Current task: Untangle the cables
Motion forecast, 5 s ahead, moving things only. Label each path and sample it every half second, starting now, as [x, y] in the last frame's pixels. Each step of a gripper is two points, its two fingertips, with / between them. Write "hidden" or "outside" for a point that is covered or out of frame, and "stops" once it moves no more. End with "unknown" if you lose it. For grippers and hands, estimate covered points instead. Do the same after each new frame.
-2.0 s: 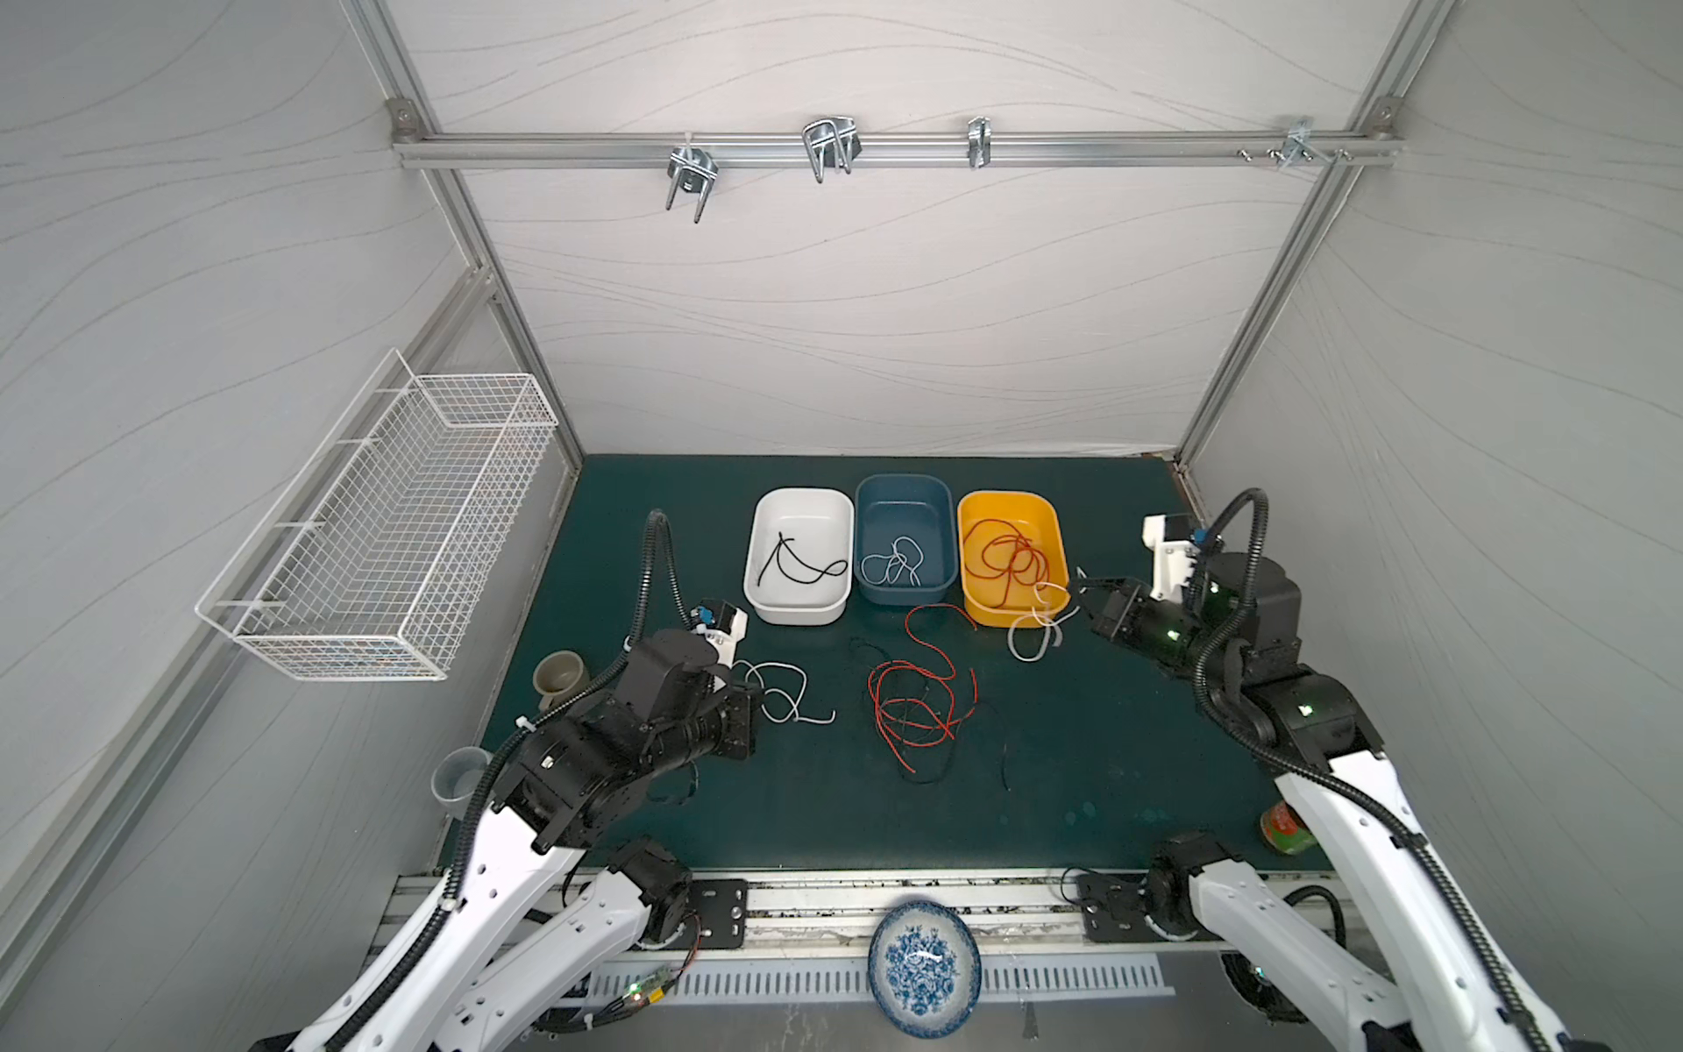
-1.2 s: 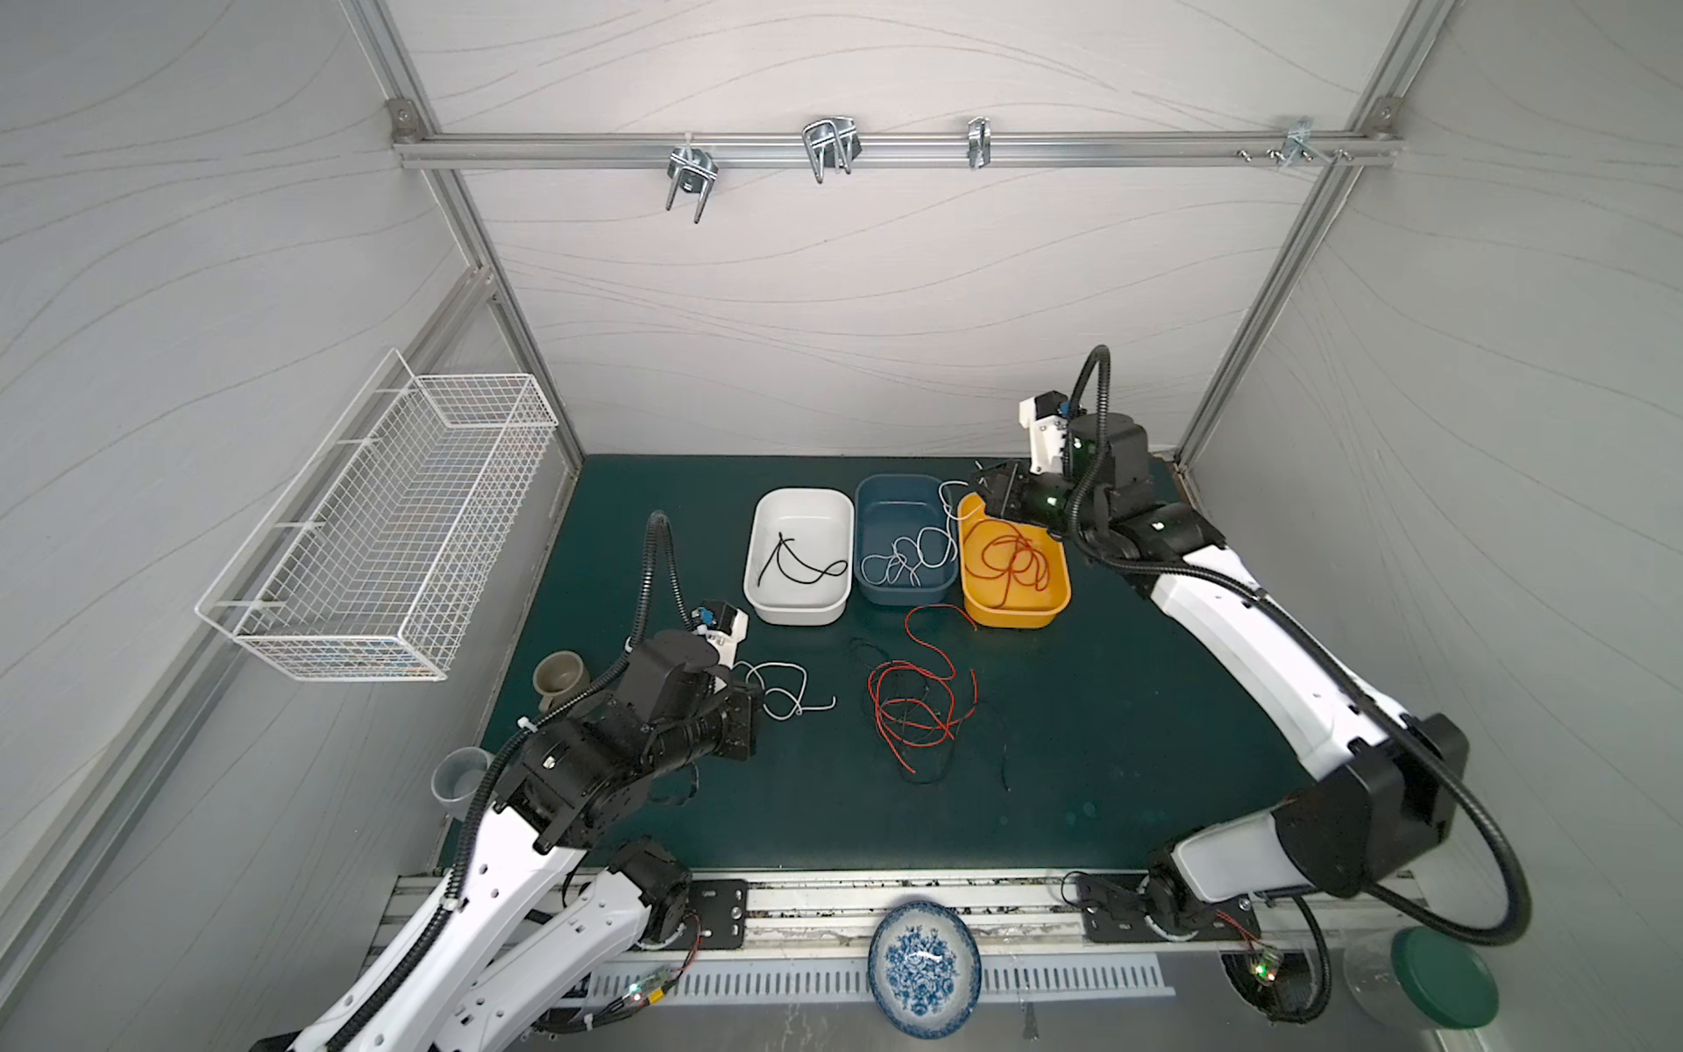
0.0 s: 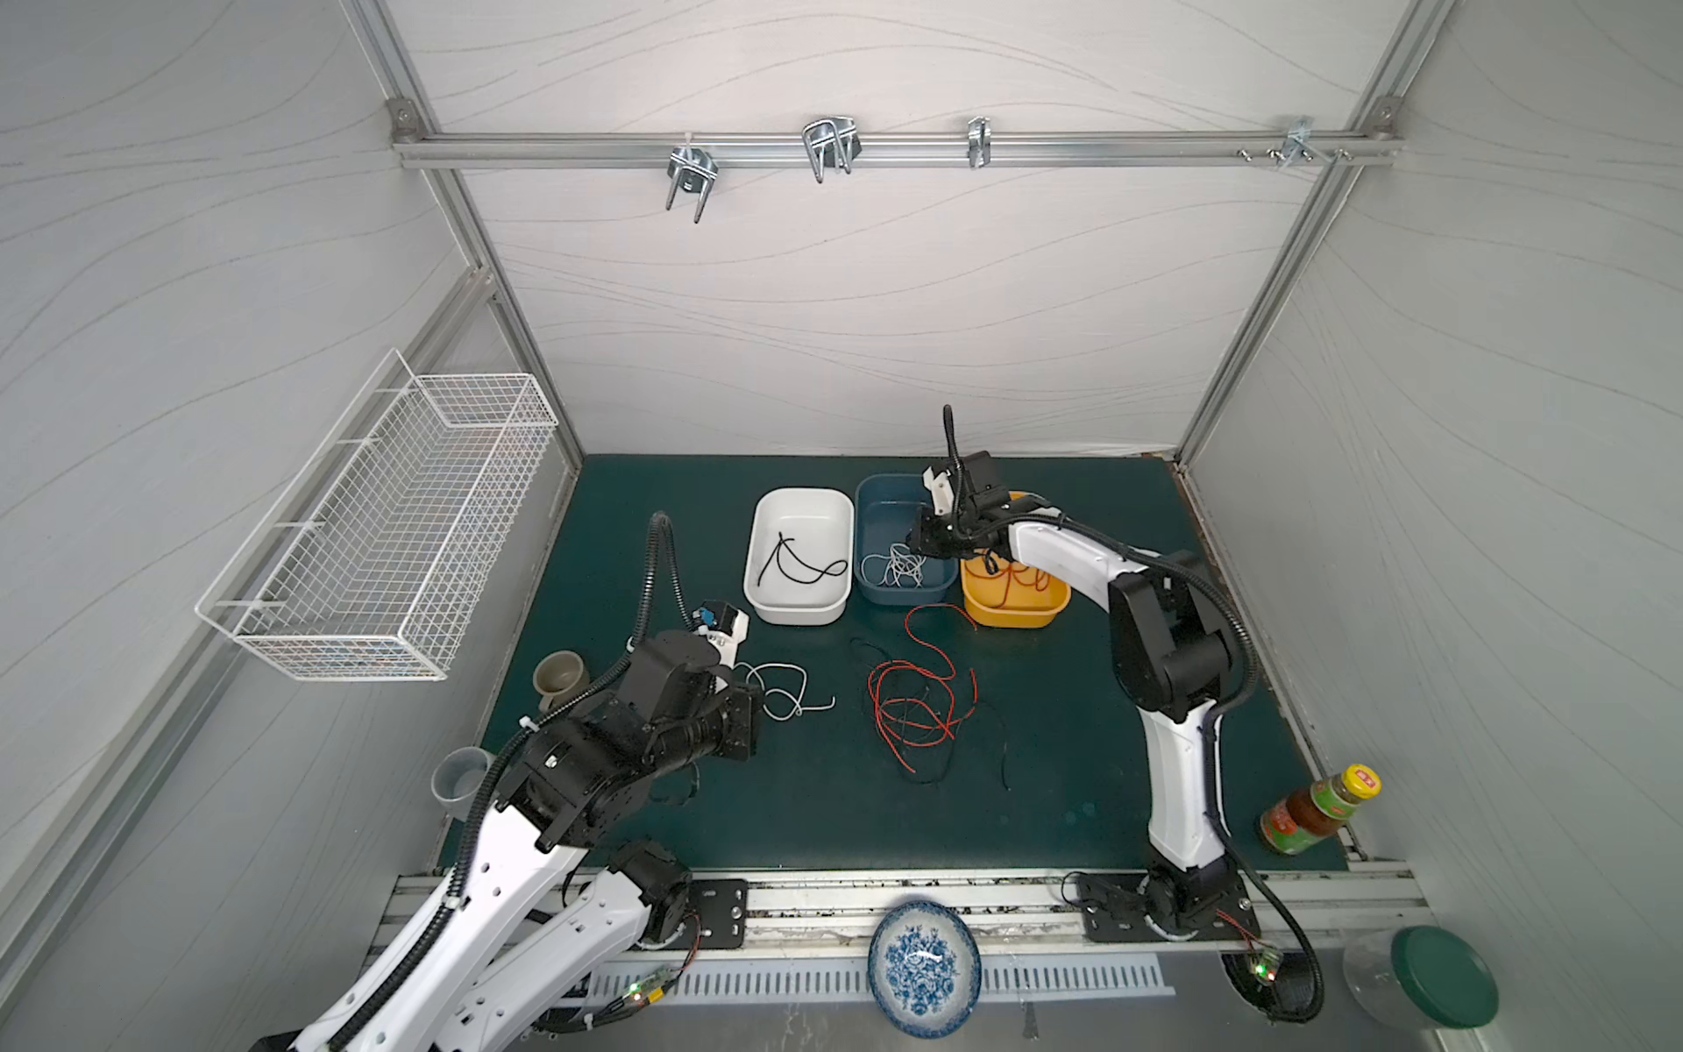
white cable: [781, 689] [781, 689] [781, 689] [781, 689] [784, 689] [792, 686] [828, 634] [894, 552] [924, 535] [916, 533] [910, 544]
left gripper: [757, 692]/[757, 702] [757, 692]/[757, 702] [757, 692]/[757, 702] [760, 692]/[760, 702] [763, 689]/[763, 700] [773, 681]/[773, 692] [807, 621]/[807, 631] [873, 537]/[873, 547] [920, 514]/[920, 524] [907, 521]/[907, 532] [894, 538]/[892, 553]
right gripper: [910, 539]/[913, 547] [905, 547]/[907, 558] [899, 537]/[905, 558] [910, 505]/[915, 531] [984, 565]/[1007, 613] [1086, 681]/[1112, 744] [1084, 692]/[1110, 757] stops

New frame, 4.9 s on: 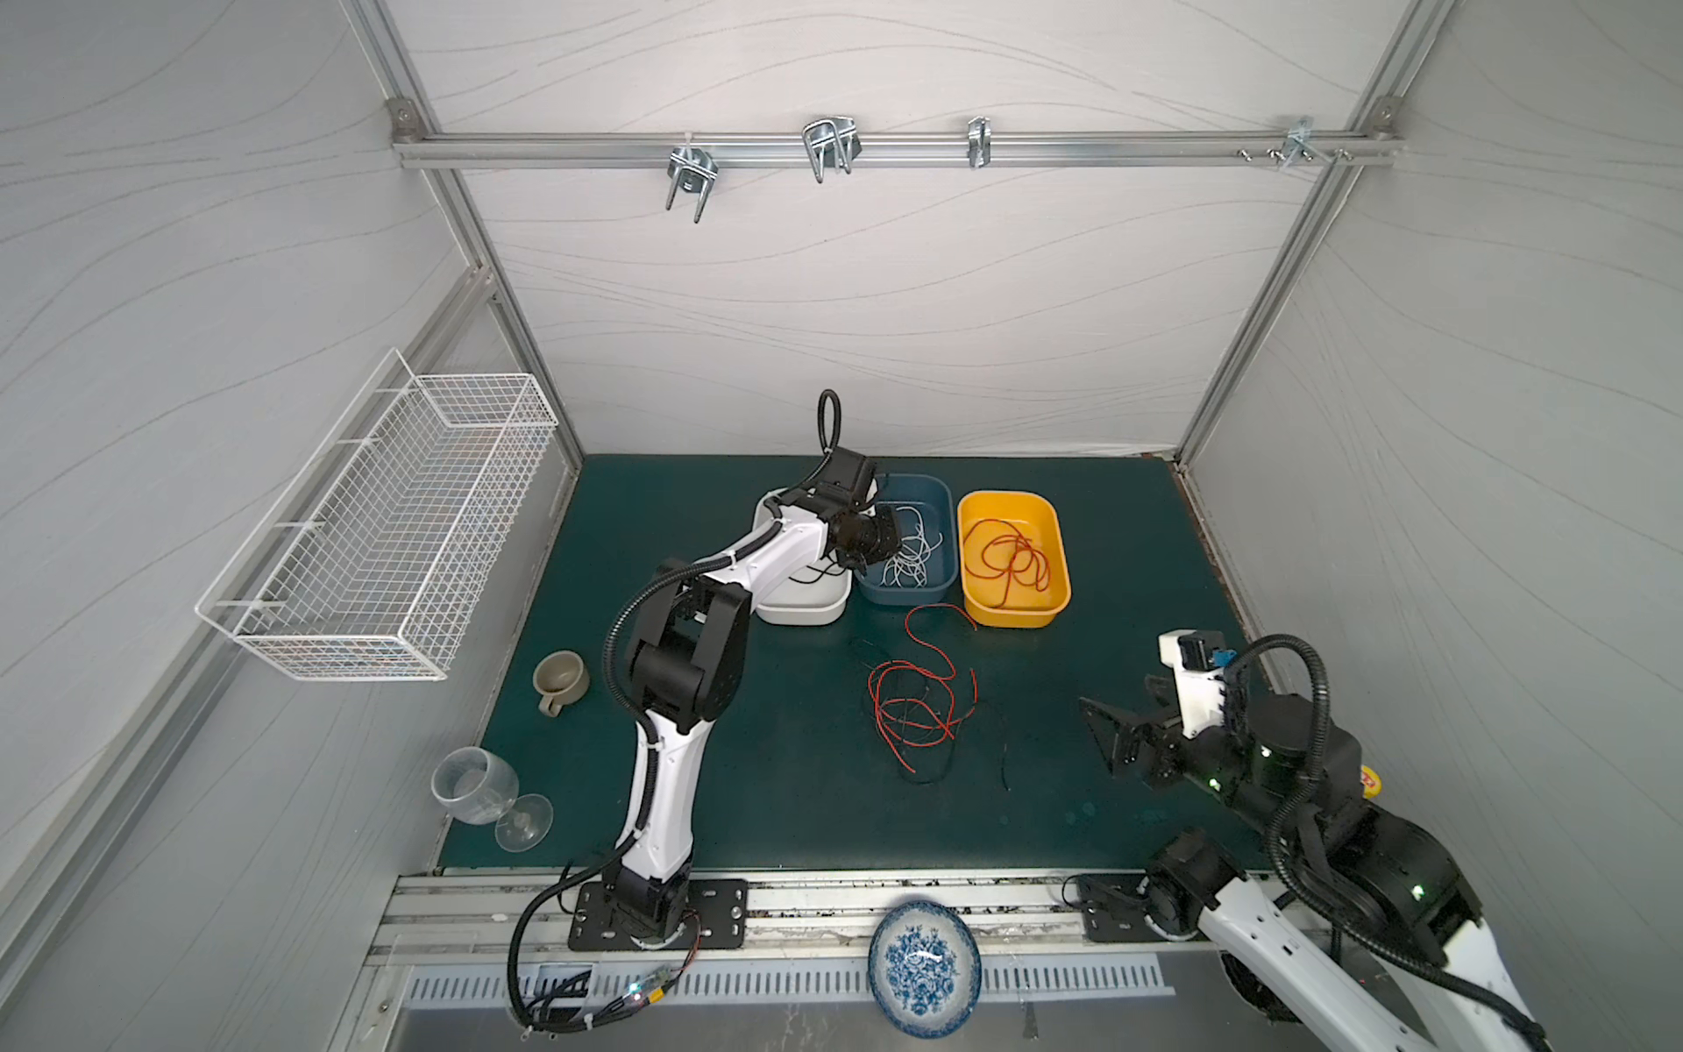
left gripper: [897, 534]/[897, 544] [890, 542]/[885, 567] [893, 529]/[888, 557] [896, 502]/[890, 532] [875, 495]/[871, 530] [819, 568]/[816, 612] [775, 648]/[775, 694] [773, 660]/[773, 707] stops
right gripper: [1078, 697]/[1110, 765] [1079, 697]/[1110, 766] [1080, 697]/[1112, 768] [1081, 697]/[1112, 768] [1071, 696]/[1101, 763] [1040, 695]/[1068, 748] [998, 731]/[1016, 771] [987, 740]/[1001, 777] [988, 742]/[999, 773] stops

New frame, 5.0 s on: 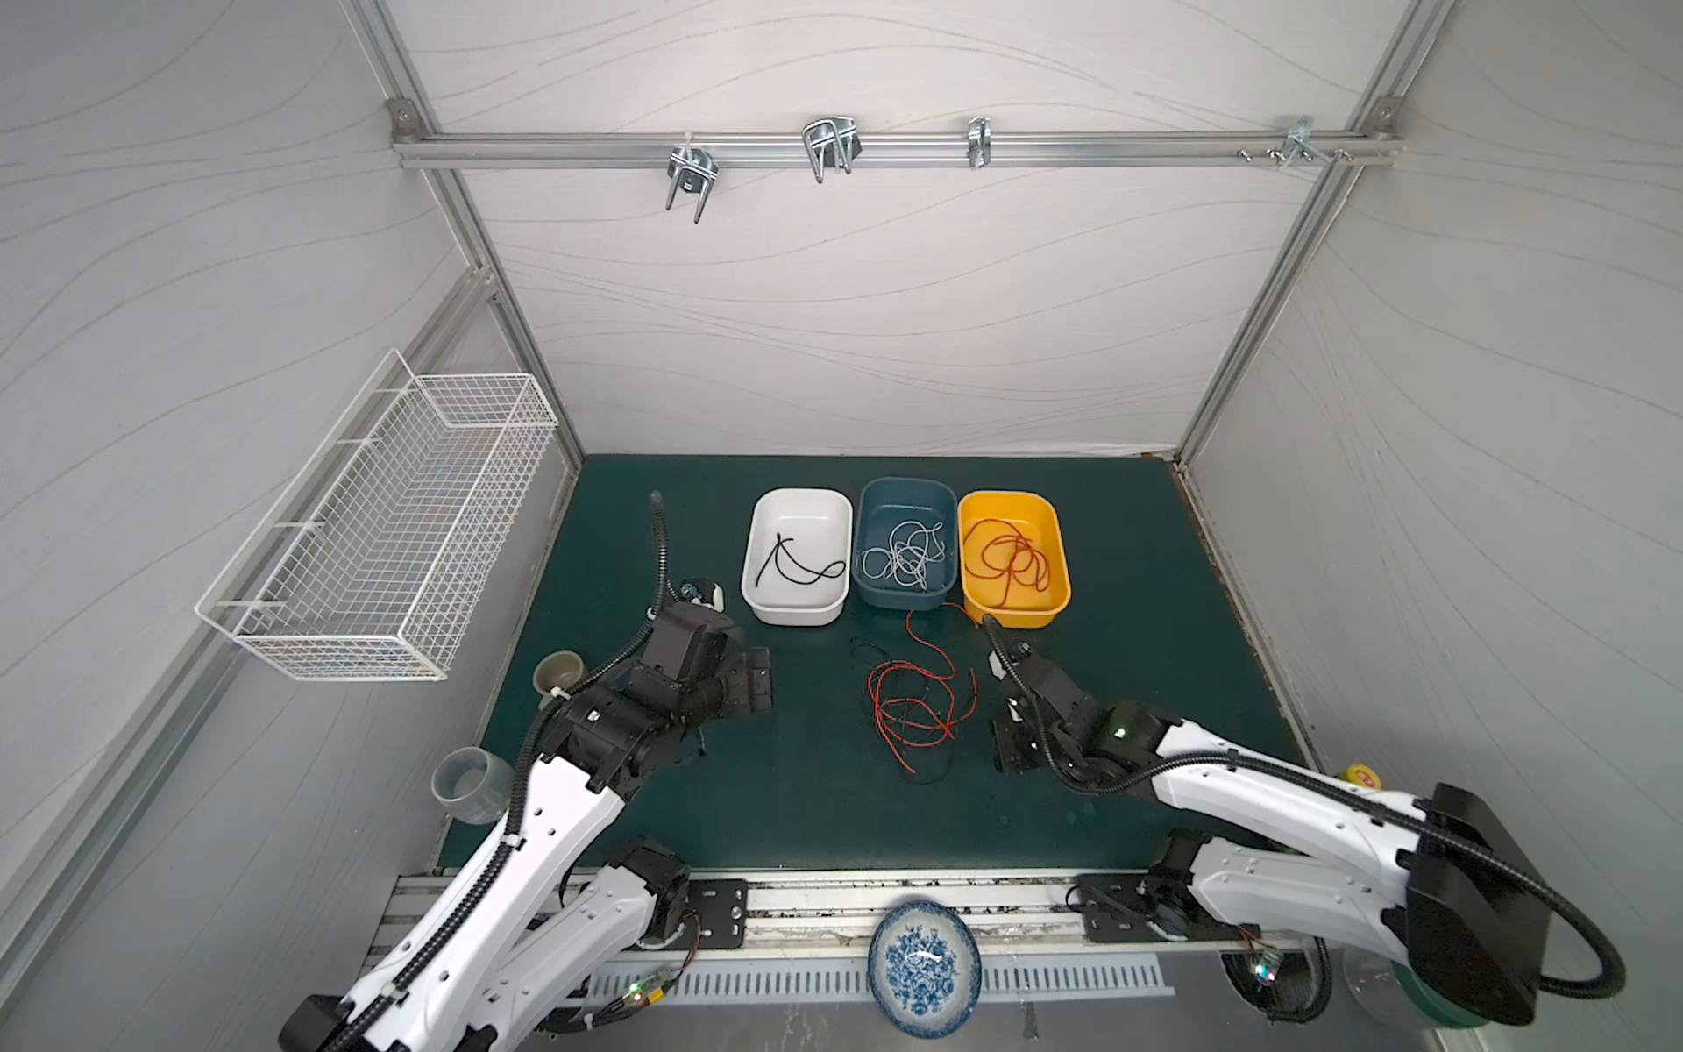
black cable: [936, 710] [944, 694] [953, 668] [950, 646] [943, 630] [933, 621] [928, 621] [929, 623] [933, 624] [938, 628] [916, 630]
left gripper: [770, 660]/[770, 707] [770, 660]/[770, 707] [770, 660]/[770, 707] [790, 667]/[784, 712] [818, 678]/[804, 719] [860, 680]/[839, 717] [898, 706]/[880, 734] [909, 683]/[899, 706] [904, 674]/[899, 686] [899, 674]/[893, 685] [893, 644]/[889, 654]
right gripper: [994, 747]/[997, 760] [1007, 689]/[1010, 700] [1012, 632]/[1014, 640] [994, 594]/[997, 602] [970, 567]/[973, 575] [946, 555]/[949, 563] [939, 561]/[941, 569] [937, 576]/[939, 584] [947, 581]/[950, 589] [973, 596]/[977, 606] [991, 641]/[1003, 660]

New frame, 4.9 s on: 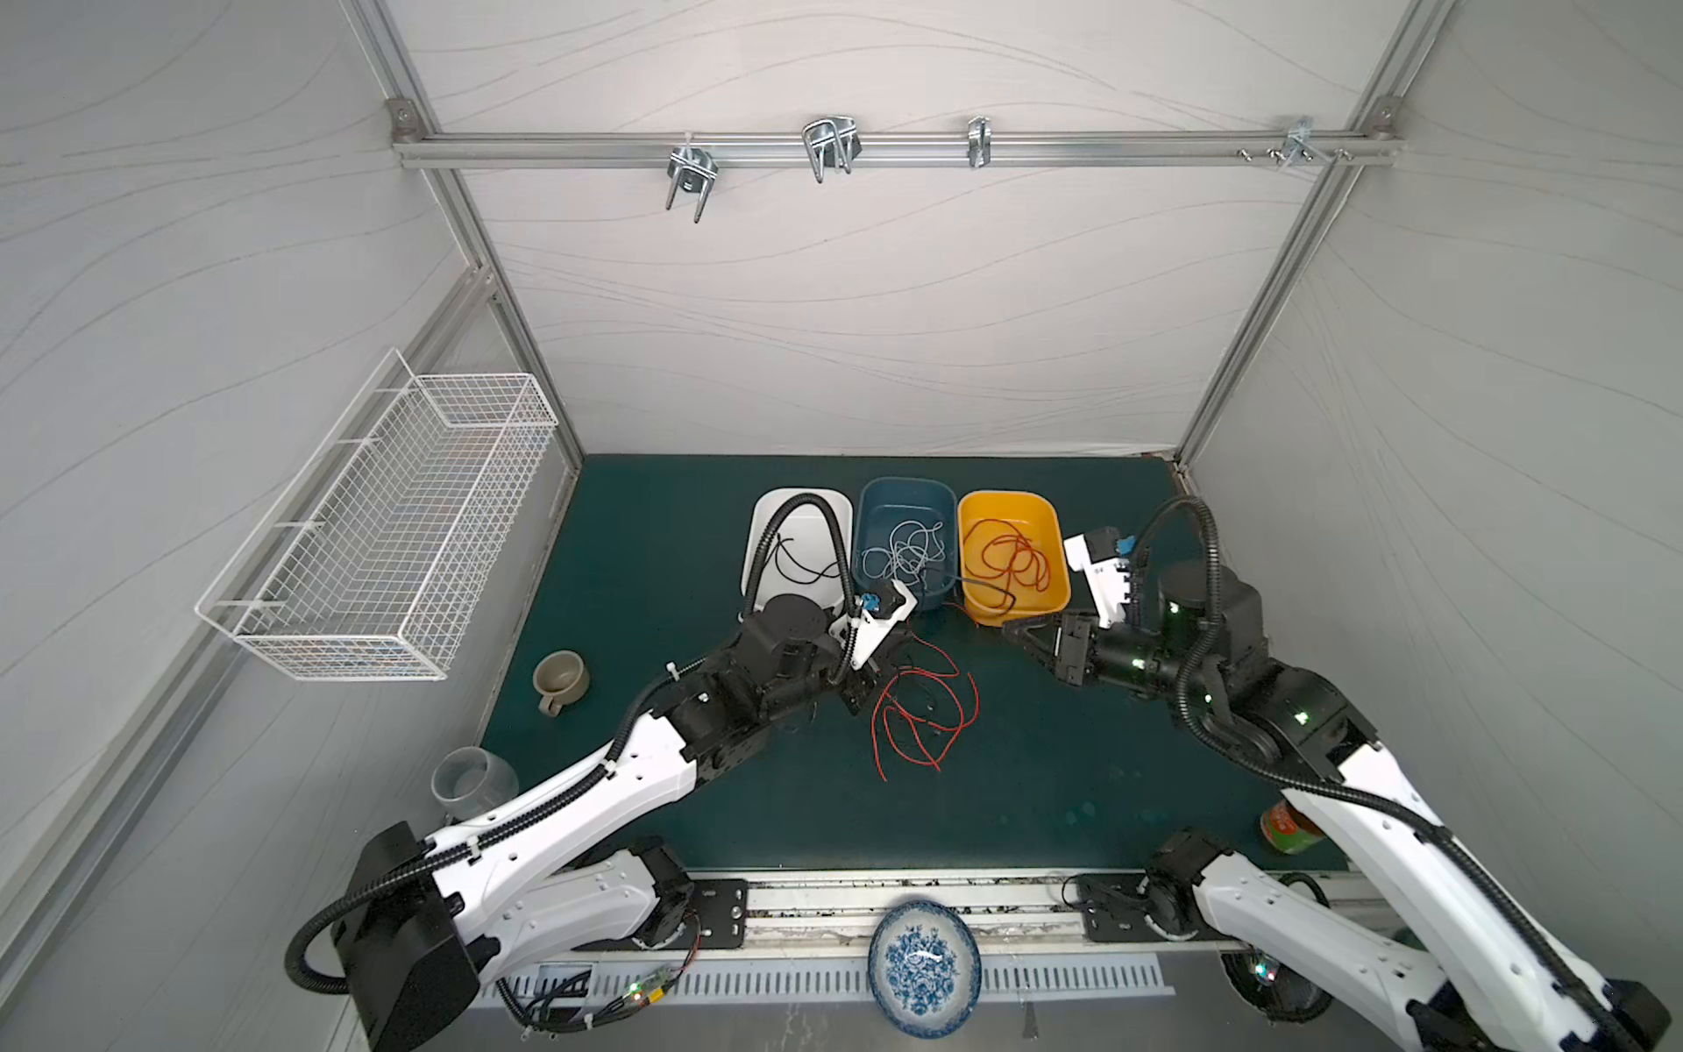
black cable: [936, 634] [860, 618] [845, 587] [829, 557] [812, 533] [804, 527] [785, 517] [792, 508] [799, 502] [804, 537] [802, 547]
red cable: [918, 715] [897, 686] [901, 698] [906, 711] stops
left gripper: [886, 668]/[881, 679] [913, 576]/[910, 586] [909, 557]/[907, 568] [906, 539]/[903, 549] [883, 514]/[880, 525] [870, 507]/[867, 518] [814, 523]/[814, 533] [825, 516]/[823, 527] [836, 511]/[833, 521] [836, 537]/[831, 548] [829, 547]/[824, 557]
right gripper: [1002, 623]/[1010, 639] [963, 692]/[986, 718] [949, 695]/[970, 722] [936, 698]/[953, 727] [933, 697]/[949, 729] [922, 710]/[940, 747] [972, 676]/[1004, 735] [1025, 679]/[1060, 746] [1062, 697]/[1098, 766] stops

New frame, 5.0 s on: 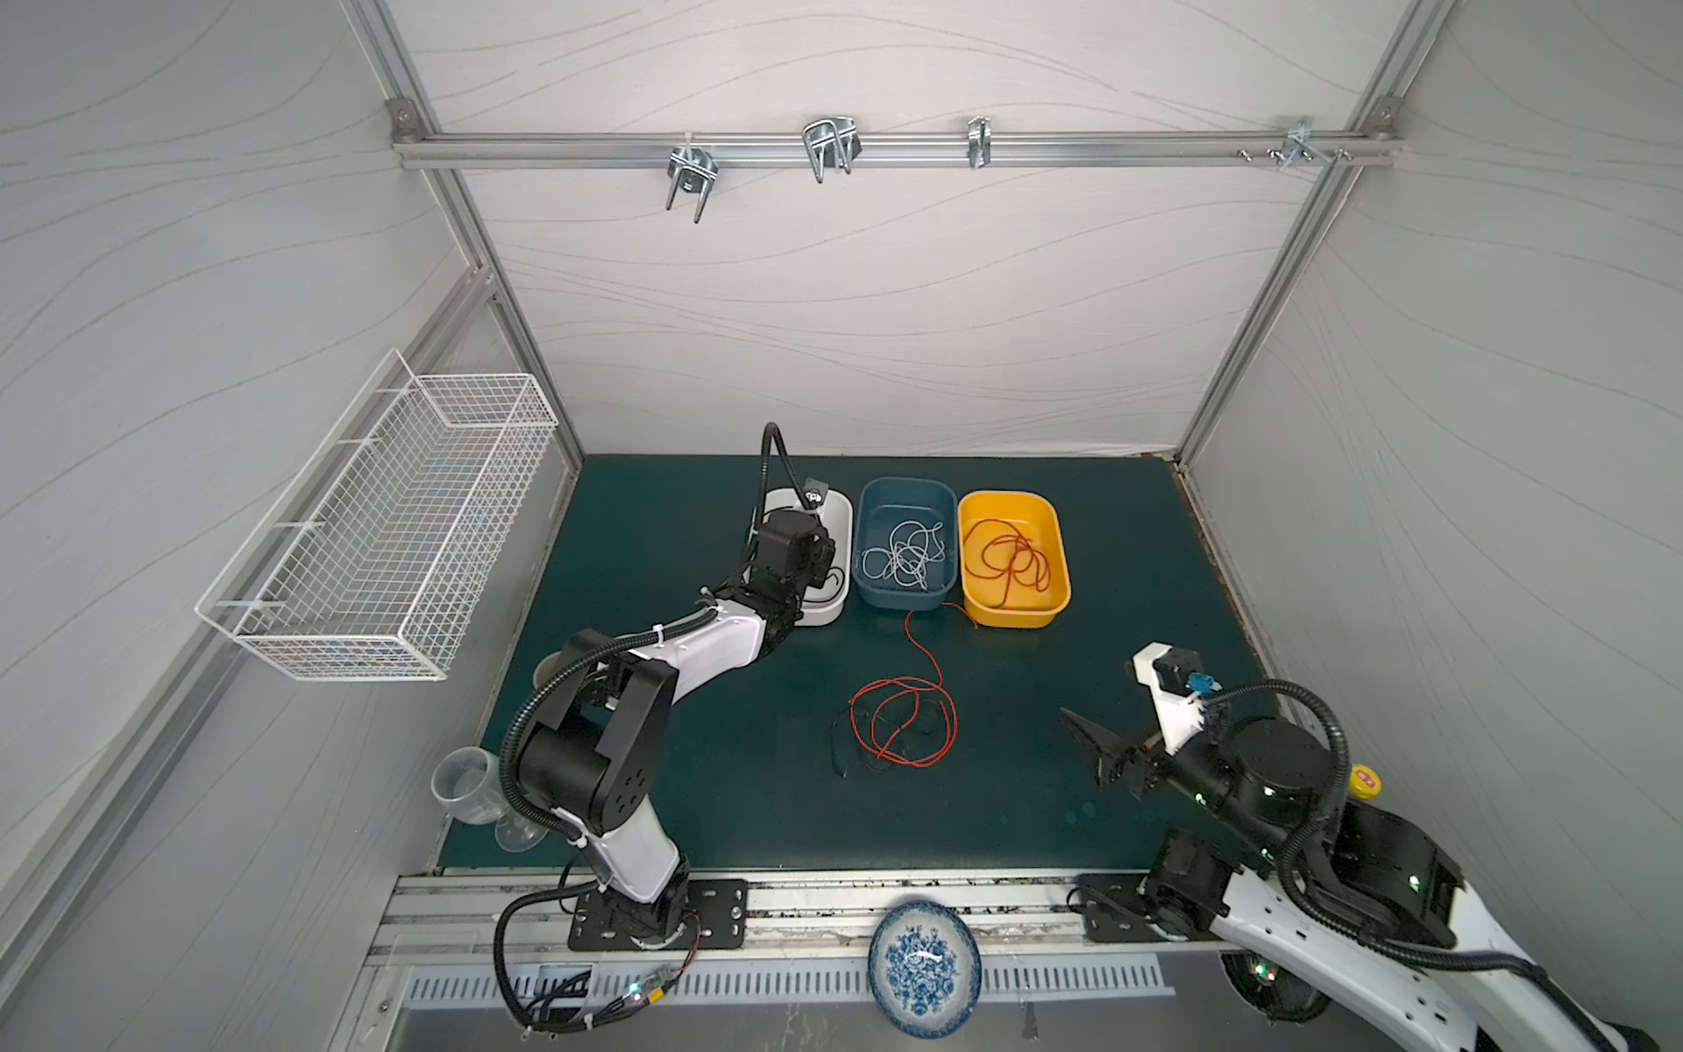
left gripper: [828, 547]/[823, 558] [835, 552]/[830, 562] [841, 551]/[836, 565] [841, 541]/[838, 570] [841, 533]/[839, 567] [839, 525]/[836, 559] [830, 508]/[827, 546] [810, 493]/[808, 537] [791, 524]/[791, 571] [779, 595]/[781, 642] [770, 649]/[773, 696]
right gripper: [1060, 707]/[1097, 778] [1058, 709]/[1095, 780] [1055, 712]/[1094, 783] [1052, 713]/[1094, 786] [1052, 713]/[1094, 786] [1052, 713]/[1094, 786] [1052, 713]/[1094, 786] [1045, 709]/[1086, 779] [1013, 700]/[1047, 759] [964, 710]/[989, 755] [930, 716]/[947, 749]

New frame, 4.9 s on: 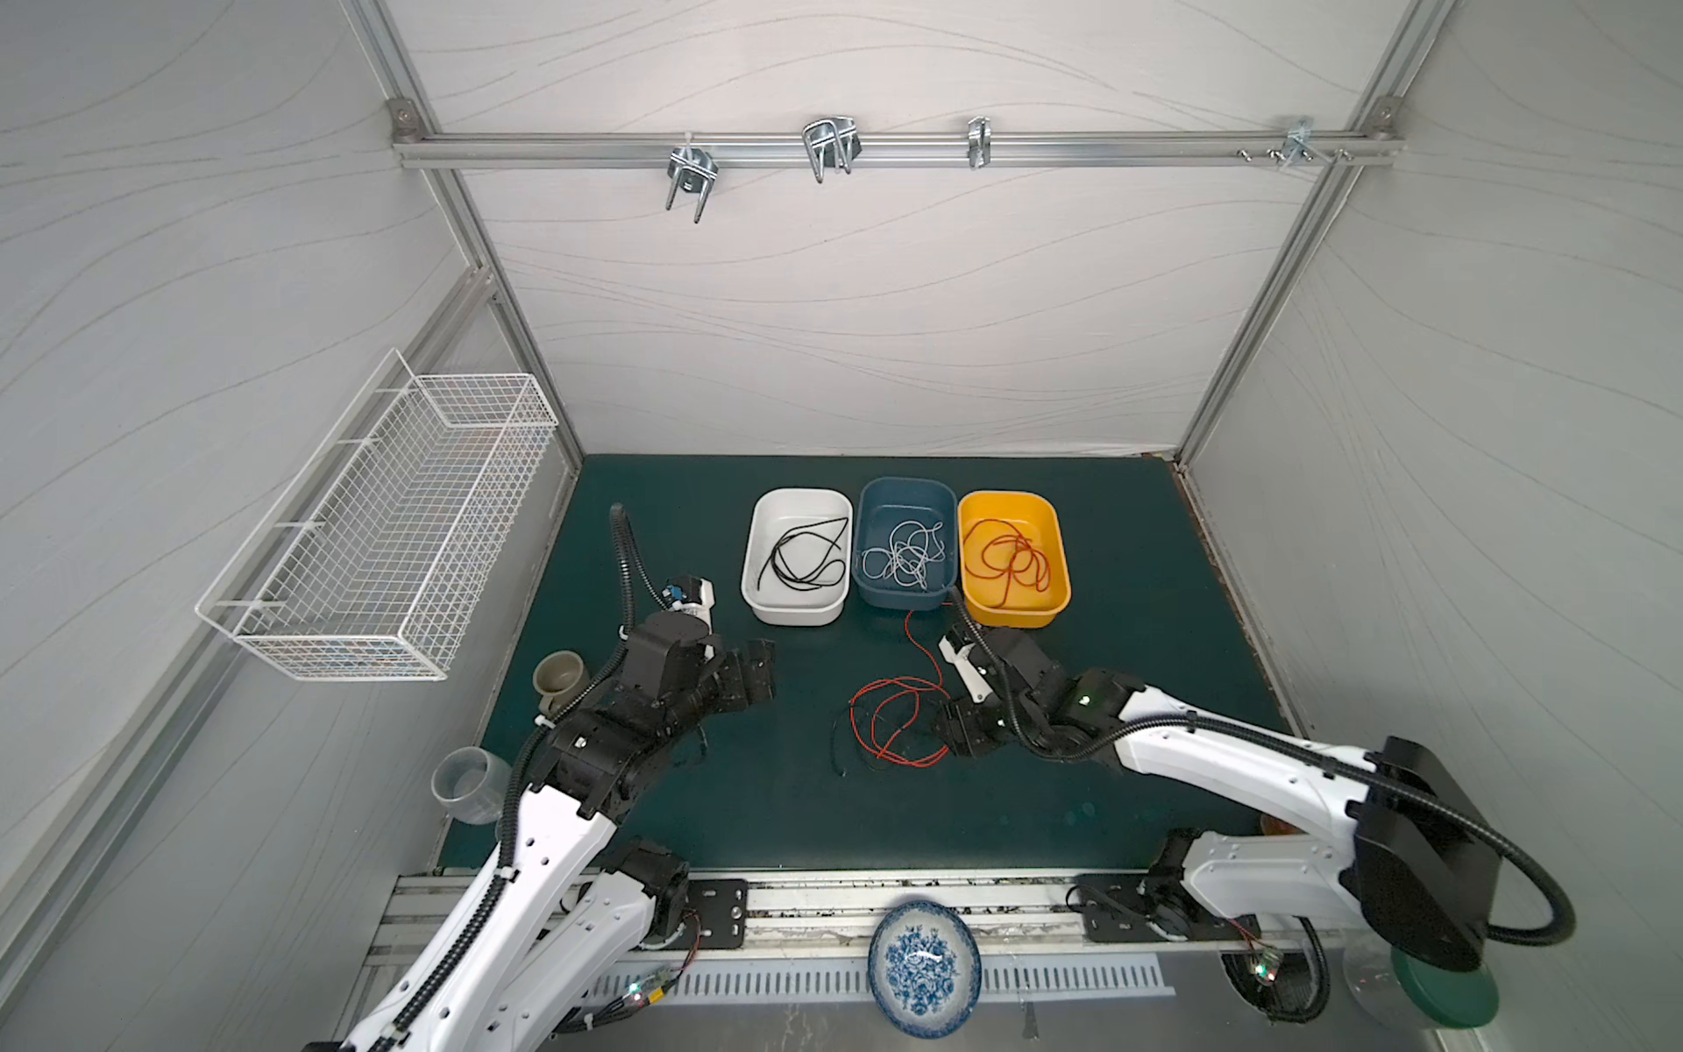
red cable: [902, 721] [902, 721] [902, 721] [902, 719] [904, 713] [914, 693] [932, 657] [946, 604] [961, 558] [998, 522] [1051, 490]
right gripper: [928, 718]/[947, 752] [936, 711]/[950, 739] [943, 705]/[952, 726] [950, 698]/[955, 713] [954, 692]/[957, 703] [967, 672]/[970, 683] [983, 624]/[985, 632] [997, 573]/[1000, 581] [1014, 528]/[1017, 536] [1052, 490]/[1054, 499] [1102, 462]/[1102, 472]

